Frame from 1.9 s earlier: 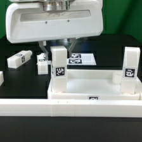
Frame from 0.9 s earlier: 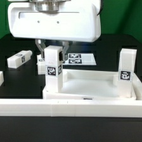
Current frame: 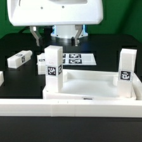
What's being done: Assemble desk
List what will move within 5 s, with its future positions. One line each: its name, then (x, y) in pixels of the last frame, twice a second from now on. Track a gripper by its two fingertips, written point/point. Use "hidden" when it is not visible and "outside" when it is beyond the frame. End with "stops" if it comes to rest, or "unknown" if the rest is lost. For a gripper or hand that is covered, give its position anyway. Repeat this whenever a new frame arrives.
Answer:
white desk leg: (54, 69) (54, 69) (54, 69) (54, 69) (54, 69) (54, 69) (54, 69) (54, 69) (55, 70) (57, 71) (59, 72)
white desk leg: (126, 73) (126, 73) (126, 73) (126, 73) (126, 73) (126, 73) (126, 73) (126, 73) (127, 72) (128, 70) (129, 69)
gripper: (44, 46)/(71, 45) (48, 46)/(75, 46) (56, 48)/(81, 49) (65, 50)/(84, 53) (71, 50)/(84, 55) (80, 56)/(83, 63) (80, 66)/(83, 75) (79, 69)/(82, 78) (79, 75)/(80, 76) (79, 75)/(79, 76) (74, 73)/(75, 74)

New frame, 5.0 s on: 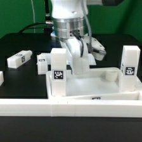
white desk top: (90, 85) (86, 82) (83, 80) (84, 79) (86, 78) (87, 77) (82, 77) (74, 79) (77, 82) (85, 84) (90, 86)
white desk leg: (59, 72) (67, 72) (82, 71) (100, 67) (110, 63) (116, 60) (114, 56) (107, 54) (108, 54) (113, 56) (118, 57)
white desk leg: (129, 69) (124, 62) (120, 56) (110, 49) (97, 46) (86, 45) (70, 46) (55, 48) (52, 50) (55, 53) (59, 55)
white desk leg: (43, 64) (43, 64) (43, 64) (43, 64) (43, 64) (43, 64) (39, 64) (37, 64) (36, 64) (35, 64) (35, 65)
gripper: (74, 73)/(75, 74) (64, 72)/(65, 73) (59, 72)/(61, 73) (60, 73)/(62, 73) (58, 73)/(61, 73) (66, 79)/(68, 78) (64, 80)/(66, 79) (72, 85)/(73, 84) (71, 86)/(71, 84) (93, 92)/(93, 91) (103, 94)/(103, 93)

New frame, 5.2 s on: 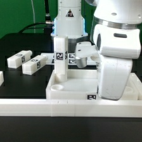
gripper: (101, 94)/(101, 93) (96, 83)/(95, 71) (72, 61)/(75, 51) (64, 59)/(75, 51) (38, 52)/(62, 47) (22, 47)/(51, 46) (10, 46)/(38, 48) (3, 44)/(28, 46) (4, 47)/(26, 49) (8, 51)/(27, 54) (11, 51)/(30, 53)

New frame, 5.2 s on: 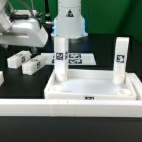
white desk leg: (35, 65) (35, 65) (35, 65) (35, 65) (35, 65) (35, 65) (36, 65) (33, 61) (29, 55) (23, 50) (17, 49)
gripper: (13, 50)/(32, 52) (14, 52)/(32, 54) (14, 54)/(33, 56) (17, 60)/(36, 62) (18, 62)/(36, 64) (20, 66)/(38, 68) (25, 67)/(35, 68) (26, 67)/(34, 68) (18, 53)/(27, 54) (13, 55)/(22, 56) (5, 46)/(15, 46)

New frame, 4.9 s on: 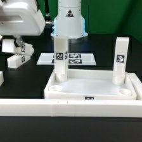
white desk leg: (18, 47) (12, 54) (21, 45) (37, 47) (72, 47) (81, 48) (105, 48) (122, 52) (131, 54) (131, 56) (131, 59)
gripper: (8, 46)/(18, 46) (0, 47)/(11, 48) (12, 32)/(25, 32) (21, 33)/(35, 34) (61, 32)/(76, 32) (85, 30)/(101, 30) (93, 32)/(109, 32) (118, 35)/(134, 35) (125, 36)/(140, 36) (131, 39)/outside (129, 41)/outside

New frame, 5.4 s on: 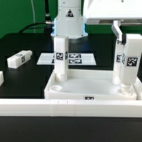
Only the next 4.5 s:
white desk leg: (131, 61) (132, 61) (132, 62) (130, 65) (131, 68) stops
gripper: (126, 43)/(140, 43) (127, 44)/(141, 44) (126, 45)/(140, 45) (125, 49)/(139, 49) (126, 51)/(139, 51) (125, 52)/(138, 52) (117, 52)/outside (116, 40)/outside (114, 46)/outside (114, 48)/outside

